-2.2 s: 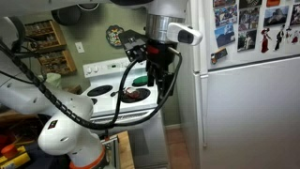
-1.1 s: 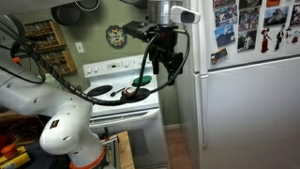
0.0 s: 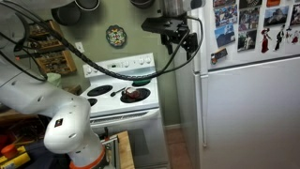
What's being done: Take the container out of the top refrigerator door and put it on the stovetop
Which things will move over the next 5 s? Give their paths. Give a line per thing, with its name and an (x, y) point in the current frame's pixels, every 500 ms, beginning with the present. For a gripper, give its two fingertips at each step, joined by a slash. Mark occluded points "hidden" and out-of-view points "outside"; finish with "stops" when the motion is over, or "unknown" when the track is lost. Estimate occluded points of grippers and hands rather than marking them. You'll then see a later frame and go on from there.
white freezer door: (251, 32) (251, 32) (251, 32) (251, 32) (251, 32) (251, 32) (251, 32) (252, 32) (254, 34) (256, 36) (257, 37)
gripper: (189, 60)/(172, 55) (201, 59)/(182, 55) (208, 58)/(189, 55) (208, 57)/(189, 54) (211, 55)/(191, 54) (211, 57)/(197, 55) (207, 58)/(200, 57) (207, 58)/(201, 58) (223, 62)/(213, 61) (263, 52)/(230, 53) (276, 51)/(238, 53)

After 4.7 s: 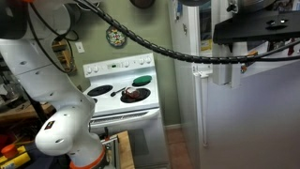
gripper: (268, 52)/(233, 53) (280, 48)/(241, 51) (291, 30)/(246, 39) (291, 30)/(246, 39) outside/(250, 35) (277, 14)/(227, 22) (274, 9)/(224, 18) outside/(206, 1) (218, 5)/(187, 10) (219, 12)/(191, 18) (230, 12)/(201, 19)

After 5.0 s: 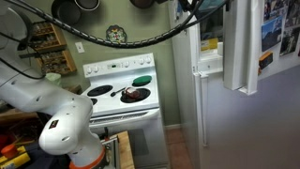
white freezer door: (261, 40) (270, 47) (275, 49) (279, 49) (278, 49) (278, 49) (277, 49) (276, 48) stops
gripper: (230, 12)/(201, 19) (269, 5)/(228, 17) outside/(252, 9) outside/(252, 9) outside outside outside outside outside outside outside

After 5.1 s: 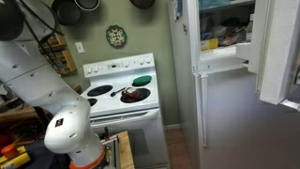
white freezer door: (274, 48) (278, 49) (280, 48) (282, 48) (284, 47) (284, 47) (284, 47) (284, 47) (284, 47) (288, 46) (292, 47)

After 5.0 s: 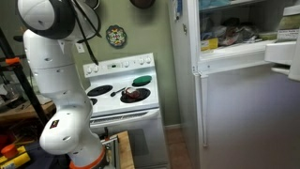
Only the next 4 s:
translucent plastic container: hidden hidden hidden hidden hidden hidden (195, 7) (191, 10) (161, 24)
gripper: outside outside outside outside outside outside (184, 5)/(181, 5) (185, 4)/(182, 4) (152, 29)/(149, 29)

